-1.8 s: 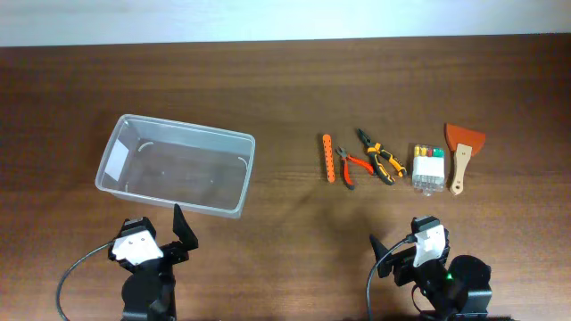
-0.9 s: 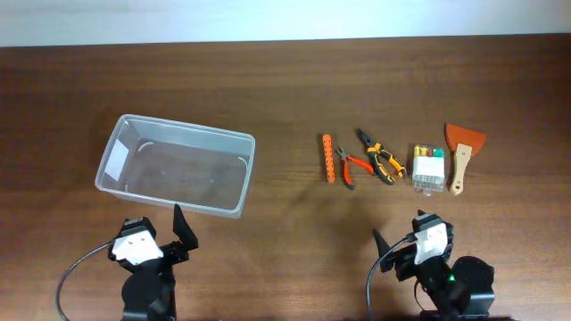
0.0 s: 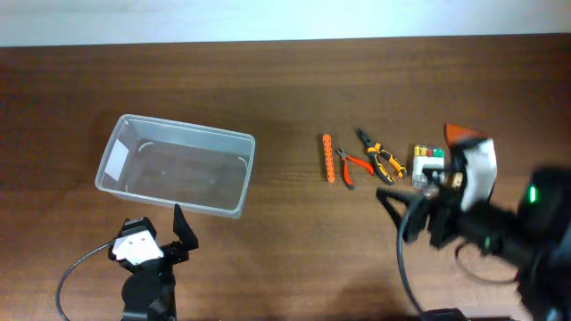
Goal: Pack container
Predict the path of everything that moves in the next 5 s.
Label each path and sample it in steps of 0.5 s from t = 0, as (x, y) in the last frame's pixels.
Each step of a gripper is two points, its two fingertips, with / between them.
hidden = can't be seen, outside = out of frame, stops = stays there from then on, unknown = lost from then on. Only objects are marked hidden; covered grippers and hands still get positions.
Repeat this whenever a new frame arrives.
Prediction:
clear plastic container: (176, 165) (176, 165) (176, 165) (184, 168) (228, 167) (250, 167) stops
orange scraper with wooden handle: (463, 155) hidden (463, 155) (463, 155) (463, 155) (463, 155) (463, 155) (463, 155) (463, 155) (461, 155) (446, 124)
robot's right gripper: (378, 189)/(419, 167) (288, 137)/(333, 118) (237, 163)/(272, 162) (253, 183)/(271, 183) (308, 165)/(330, 163) (322, 111)/(367, 107) (463, 121)/(505, 138) (448, 144)/(482, 159) (447, 149)/(473, 160) (450, 152)/(467, 160) (452, 139)/(463, 143)

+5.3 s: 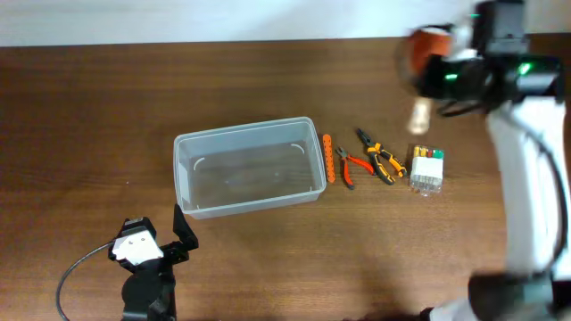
orange scraper with wooden handle: (426, 75) (349, 118) (272, 161) stops
clear case of colored screwdrivers: (426, 169) (426, 169) (426, 169) (426, 169) (426, 169) (429, 168) (431, 167) (434, 165) (384, 169) (334, 174) (284, 178)
robot's right gripper: (409, 77)/(421, 79) (260, 154)/(264, 142) (272, 168)/(274, 136) (324, 92)/(364, 55) (424, 118)/(458, 127) (412, 147)/(440, 155) (416, 158)/(449, 167) (419, 166)/(440, 173) (358, 102)/(377, 100) (269, 156)/(275, 138) (276, 167)/(289, 131)

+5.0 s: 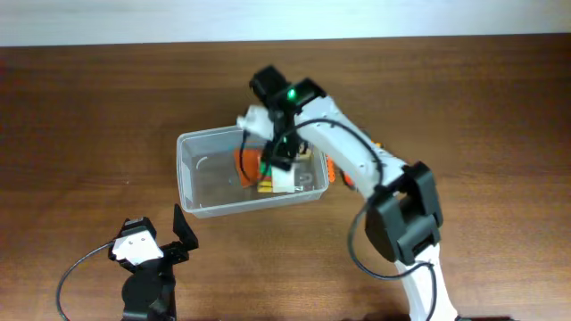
yellow and black pliers: (381, 158) (381, 158) (381, 158) (385, 152) (389, 147) (377, 133) (297, 109) (235, 174) (233, 191) stops
robot's right gripper: (276, 167)/(289, 131) (392, 70)/(441, 60) (392, 144)/(422, 137) (389, 165)/(415, 159) (388, 165)/(396, 163) (405, 132)/(407, 132) (288, 124)/(289, 121) (244, 171)/(243, 168) (255, 136)/(278, 101) (375, 108)/(406, 107) (352, 167)/(377, 163)

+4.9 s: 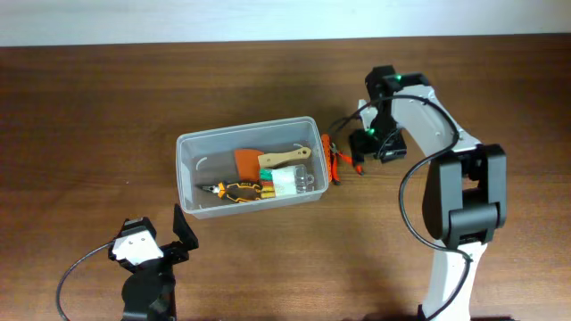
clear plastic container: (252, 166) (252, 166) (251, 167) (251, 167) (251, 167) (251, 165) (251, 165) (242, 166) (227, 168) stops
orange scraper with wooden handle: (269, 163) (269, 163) (268, 163) (268, 163) (268, 163) (268, 160) (268, 160) (260, 160) (249, 162) stops
clear case of colored screwdrivers: (285, 181) (285, 181) (285, 181) (285, 181) (285, 182) (285, 180) (285, 180) (279, 181) (268, 183) stops
yellow and black pliers: (233, 191) (233, 191) (231, 192) (231, 192) (231, 192) (231, 189) (231, 188) (224, 190) (211, 192) stops
small red cutters: (343, 163) (343, 163) (353, 165) (291, 114) (244, 151) (229, 172) (228, 169) (221, 170) (210, 171) stops
robot's right gripper: (354, 165)/(380, 162) (341, 170)/(357, 165) (364, 176)/(365, 176) (334, 91)/(335, 91) (239, 165)/(239, 164) (244, 151)/(254, 110) (349, 87)/(395, 87) (320, 159)/(357, 165) (316, 149)/(345, 152) (319, 156)/(334, 157) (330, 164)/(334, 164)

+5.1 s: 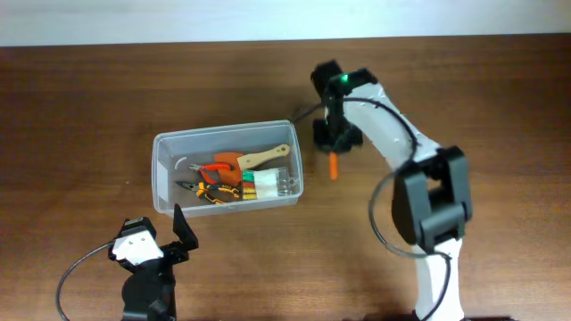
orange socket rail: (333, 155) (297, 159) (260, 163) (224, 168) stops
robot's right gripper: (327, 151)/(331, 151) (246, 143)/(247, 140) (242, 181)/(239, 152) (225, 149)/(250, 103) (223, 193)/(261, 125) (454, 129)/(543, 97) (457, 185)/(528, 175) (370, 219)/(411, 200) (365, 226)/(403, 204) stops

